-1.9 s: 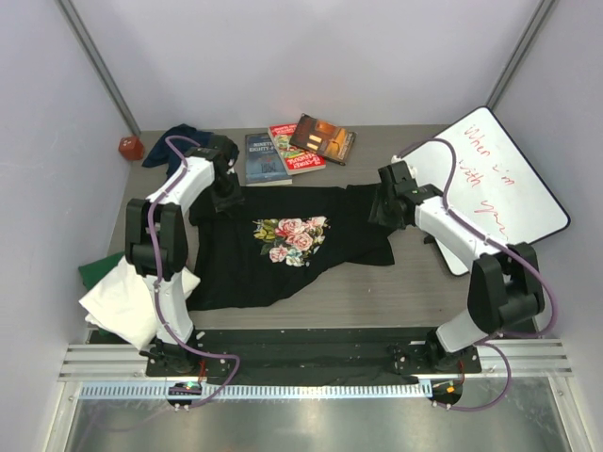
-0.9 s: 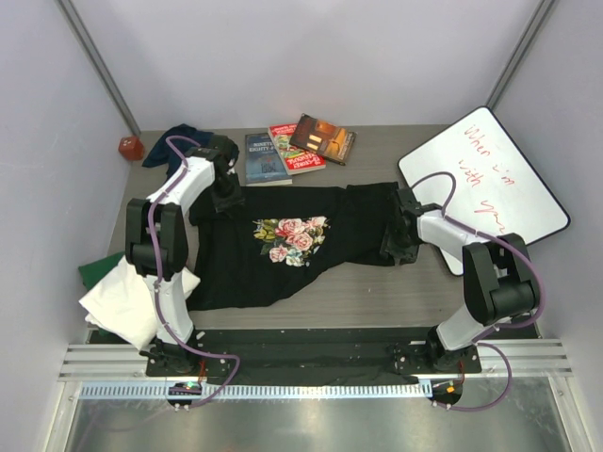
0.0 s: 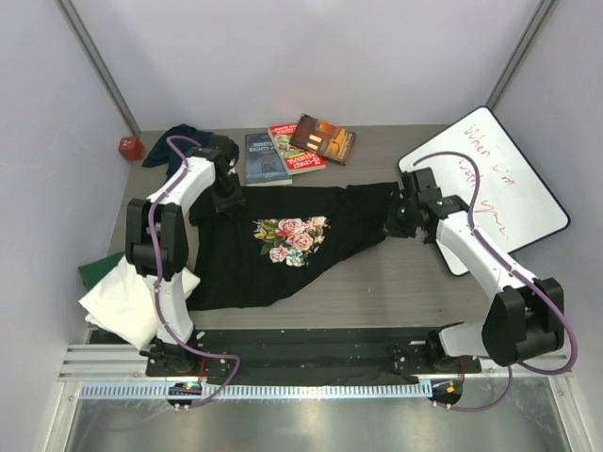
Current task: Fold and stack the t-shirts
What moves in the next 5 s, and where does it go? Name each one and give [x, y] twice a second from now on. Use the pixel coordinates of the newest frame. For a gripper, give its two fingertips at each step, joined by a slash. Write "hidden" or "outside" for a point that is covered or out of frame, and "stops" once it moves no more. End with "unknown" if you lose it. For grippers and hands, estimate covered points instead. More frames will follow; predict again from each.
robot's right gripper: [382, 232]/[382, 232] [359, 185]/[359, 185] [332, 191]/[337, 193] [339, 194]/[348, 197] [345, 206]/[355, 208] [345, 218]/[355, 220] [342, 219]/[352, 221] [344, 219]/[344, 219] [343, 217]/[343, 217] [340, 210]/[343, 211] [340, 205]/[349, 206]

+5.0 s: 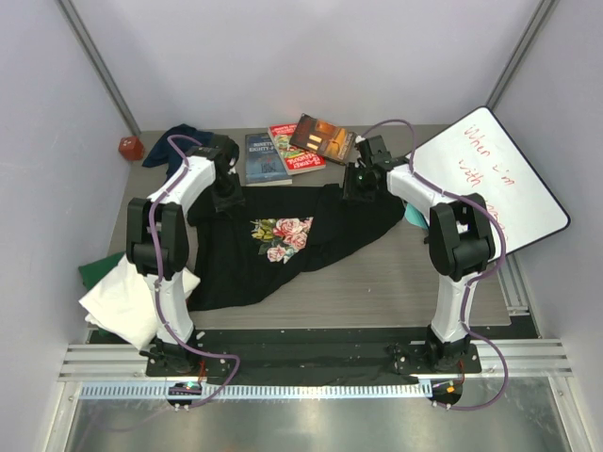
robot's left gripper: [234, 216]/[242, 214] [234, 216]/[242, 214] [234, 216]/[242, 214] [234, 216]/[242, 214] [234, 217]/[242, 214] [234, 217]/[242, 214] [234, 217]/[242, 214] [233, 219]/[244, 218] [220, 249]/[231, 245] [208, 276]/[219, 273] [202, 281]/[214, 279]
robot's right gripper: [340, 202]/[348, 203] [338, 199]/[347, 200] [338, 202]/[346, 204] [341, 204]/[341, 204] [342, 202]/[342, 202] [344, 195]/[344, 195] [362, 204]/[362, 204] [390, 236]/[390, 236] [396, 247]/[396, 247] [406, 240]/[406, 240] [404, 237]/[404, 237]

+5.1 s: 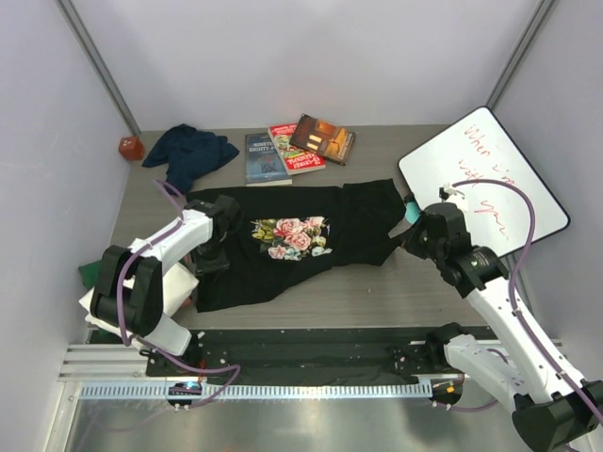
black t-shirt with floral print: [282, 238] [282, 238] [282, 238] [282, 238] [282, 236] [283, 236] [286, 234] [291, 232] stops
robot's left gripper: [202, 280]/[214, 278] [206, 288]/[217, 286] [208, 297]/[218, 294] [201, 290]/[213, 286] [202, 293]/[214, 290] [211, 294]/[211, 294] [210, 274]/[210, 274] [183, 258]/[183, 258] [172, 256]/[172, 256] [168, 257]/[168, 257] [164, 248]/[164, 248]
robot's right gripper: [403, 236]/[403, 236] [400, 234]/[400, 234] [399, 234]/[399, 234] [402, 232]/[402, 232] [406, 226]/[406, 226] [406, 226]/[406, 226] [407, 226]/[407, 226] [412, 237]/[412, 237] [406, 261]/[406, 261] [404, 277]/[404, 277] [404, 248]/[404, 248]

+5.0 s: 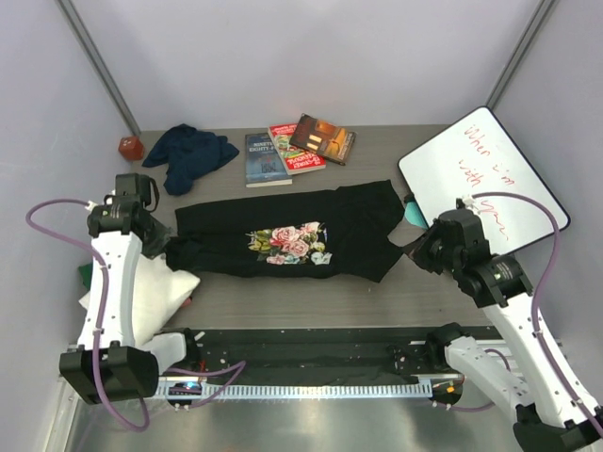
robot's left gripper: [163, 249]/[163, 249] [167, 238]/[167, 238] [169, 224]/[169, 224] [177, 220]/[177, 220] [190, 242]/[191, 242] [184, 244]/[190, 239] [203, 257]/[213, 250] [210, 262]/[221, 257] [214, 264]/[225, 261] [215, 265]/[225, 263] [218, 265]/[218, 265]
robot's right gripper: [405, 249]/[405, 249] [395, 217]/[395, 217] [393, 182]/[393, 182] [395, 179]/[395, 179] [399, 195]/[399, 195] [403, 219]/[403, 219] [398, 225]/[398, 225] [395, 227]/[395, 227] [393, 228]/[393, 228] stops

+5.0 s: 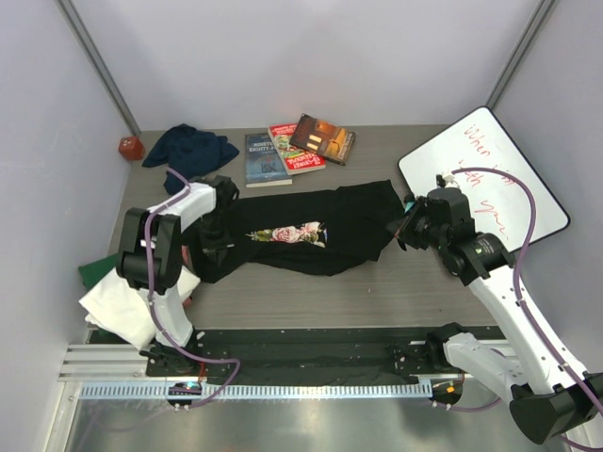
black t-shirt with floral print: [290, 230] [292, 228] [298, 229] [305, 237] [307, 244] [306, 249] [305, 252] [303, 250] [301, 248] stops
robot's left gripper: [218, 265]/[218, 265] [208, 243]/[208, 243] [187, 236]/[187, 236] [186, 248]/[186, 248] [200, 269]/[200, 269] [206, 286]/[206, 286] [205, 289]/[205, 289] [199, 270]/[199, 270] [192, 265]/[192, 265] [187, 263]/[187, 263] [182, 262]/[182, 262]
robot's right gripper: [390, 227]/[390, 227] [398, 225]/[398, 225] [414, 227]/[414, 227] [426, 239]/[426, 239] [427, 244]/[427, 244] [435, 241]/[435, 241] [433, 244]/[433, 244] [407, 215]/[407, 215] [399, 186]/[399, 186] [381, 178]/[381, 178] [376, 181]/[376, 181]

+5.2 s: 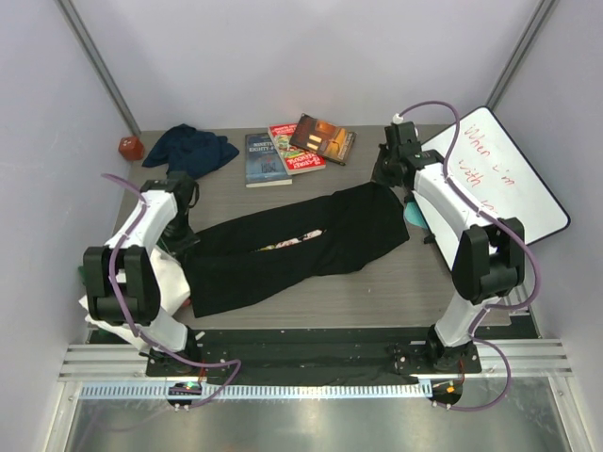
black t-shirt with floral print: [296, 248] [295, 248] [294, 248] [294, 248] [294, 242] [294, 230] [291, 225] stops
robot's left gripper: [182, 262]/[182, 262] [180, 250]/[184, 248] [197, 242]/[201, 240] [238, 263]/[238, 263] [242, 265]/[242, 265] [244, 245]/[244, 245] [233, 240]/[234, 239] [249, 222]/[249, 222] [273, 247]/[273, 247] [269, 253]/[269, 253] [268, 253]/[268, 253]
robot's right gripper: [375, 180]/[375, 180] [371, 166]/[376, 167] [366, 179]/[372, 180] [356, 223]/[356, 223] [357, 226]/[357, 226] [362, 203]/[362, 203] [362, 186]/[368, 188] [383, 202]/[388, 203] [383, 221]/[383, 221] [385, 213]/[385, 213] [391, 207]/[391, 207]

